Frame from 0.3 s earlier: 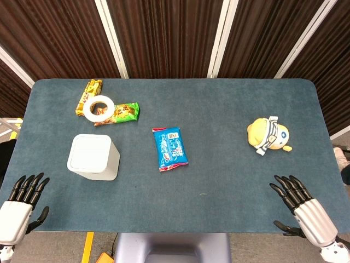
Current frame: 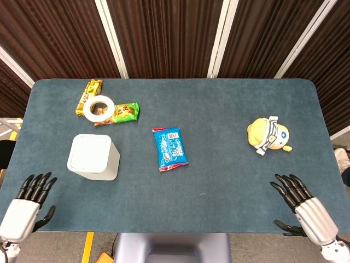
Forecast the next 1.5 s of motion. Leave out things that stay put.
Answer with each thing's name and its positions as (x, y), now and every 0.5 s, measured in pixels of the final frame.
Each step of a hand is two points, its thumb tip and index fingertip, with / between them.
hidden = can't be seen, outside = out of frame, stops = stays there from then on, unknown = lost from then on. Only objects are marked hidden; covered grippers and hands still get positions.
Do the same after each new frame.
left robot hand: (54, 207)/(56, 178) (73, 190)/(77, 162) (78, 188)/(82, 159) (73, 182)/(75, 153)

